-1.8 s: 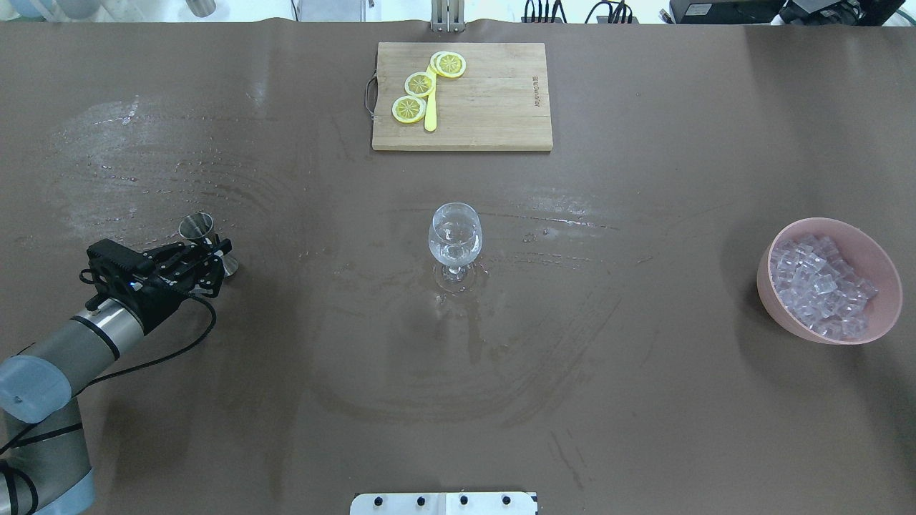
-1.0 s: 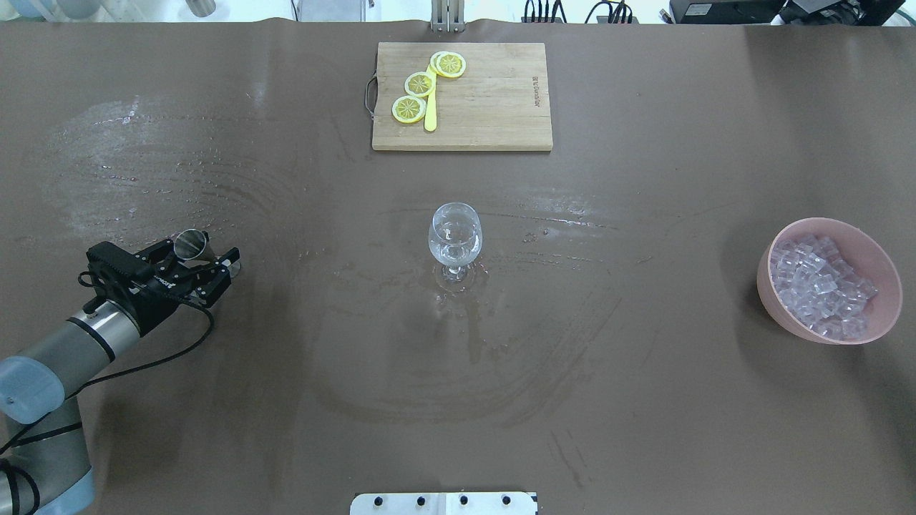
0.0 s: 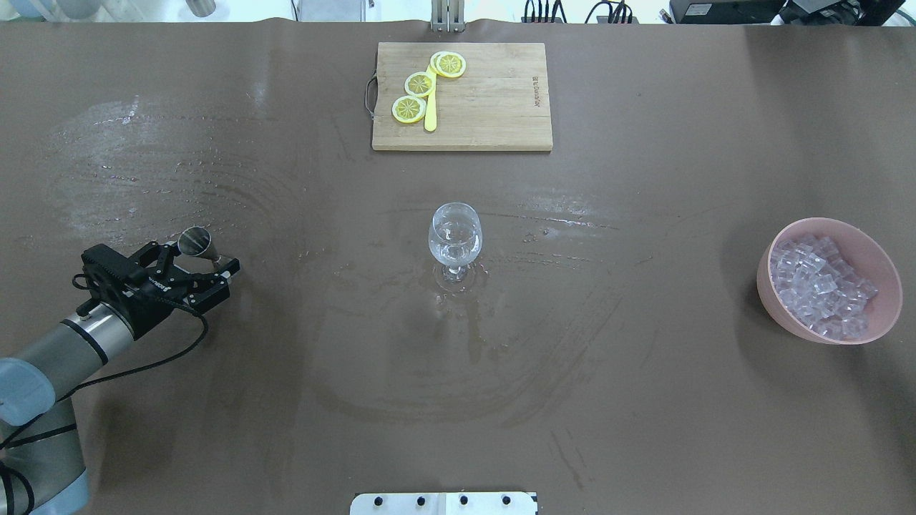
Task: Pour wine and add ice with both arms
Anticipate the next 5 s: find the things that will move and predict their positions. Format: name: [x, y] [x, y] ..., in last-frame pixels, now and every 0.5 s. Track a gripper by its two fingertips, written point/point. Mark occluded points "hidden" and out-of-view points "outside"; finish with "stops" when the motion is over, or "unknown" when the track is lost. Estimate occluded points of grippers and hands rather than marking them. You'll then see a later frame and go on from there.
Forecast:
robot's left gripper: [199, 240]/[240, 263] [186, 247]/[225, 271] [156, 260]/[192, 286] [134, 248]/[166, 277] [37, 175]/[70, 205] outside outside outside outside outside outside
robot's right gripper: outside outside outside outside outside outside outside outside outside [892, 197]/outside [811, 240]/[872, 240]

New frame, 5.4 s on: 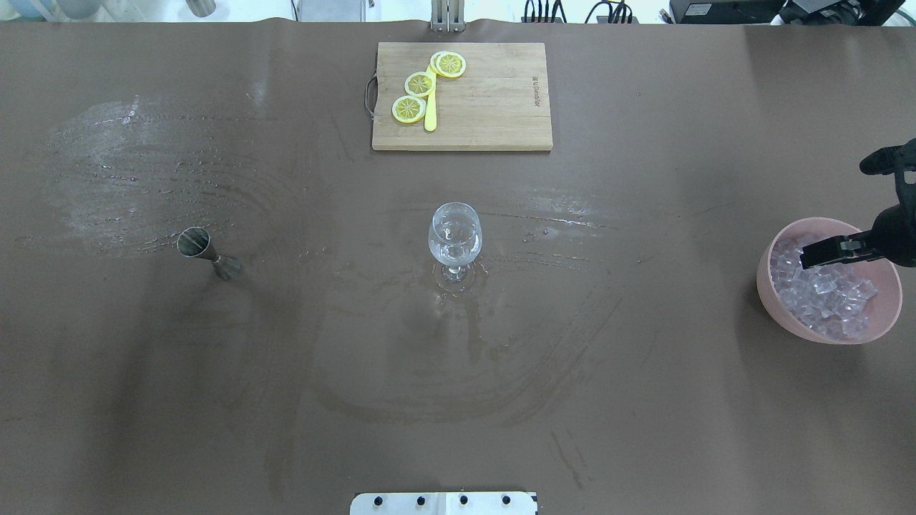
clear ice cube: [822, 292] [822, 292] [822, 292] [822, 292] [822, 292] [822, 292] [818, 285] [800, 261] [765, 225] [696, 191] [595, 187]
robot's right gripper: [805, 261]/[864, 254] [808, 270]/[861, 260] [811, 272]/[845, 265] [812, 285]/[845, 278] [811, 294]/[844, 287] [821, 295]/[835, 292] [819, 293]/[833, 290] [804, 270]/[818, 266] [760, 230]/[773, 226] [685, 195]/[699, 192] [595, 199]/[611, 197]

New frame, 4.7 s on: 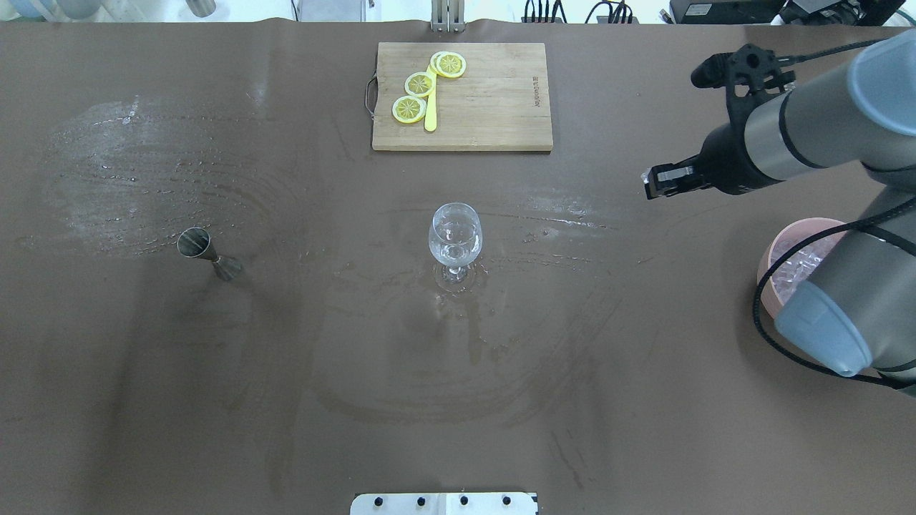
clear ice cube: [648, 179] [557, 193] [478, 207] hidden hidden hidden hidden hidden [455, 239] stops
robot's right gripper: [646, 191]/[660, 189] [563, 207]/[580, 206] [501, 220]/[518, 220] [464, 235]/[482, 235] [443, 231]/[460, 231] [447, 230]/[464, 229] [448, 226]/[466, 226] [437, 223]/[482, 220] [427, 218]/[495, 214] [487, 168]/[554, 165] [675, 116]/[739, 105]

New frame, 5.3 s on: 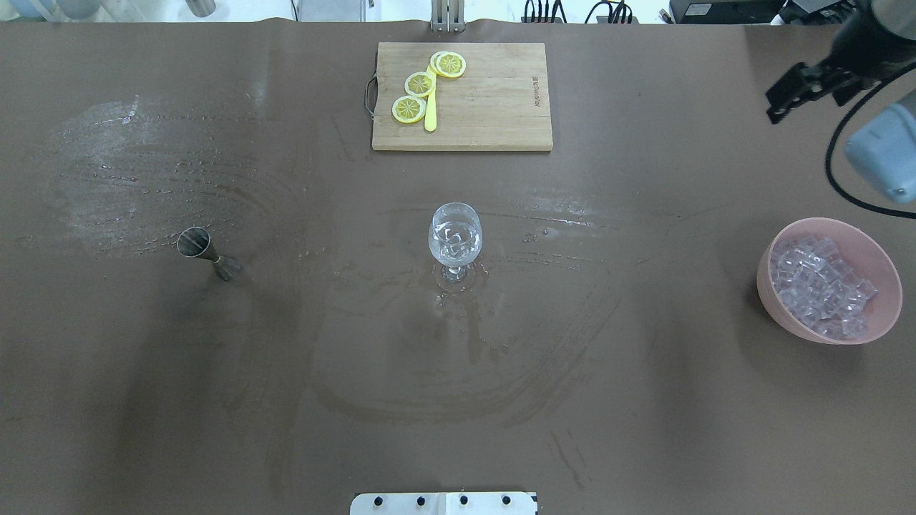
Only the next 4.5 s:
robot's right gripper: [781, 119]/[842, 101] outside outside outside outside outside outside stops

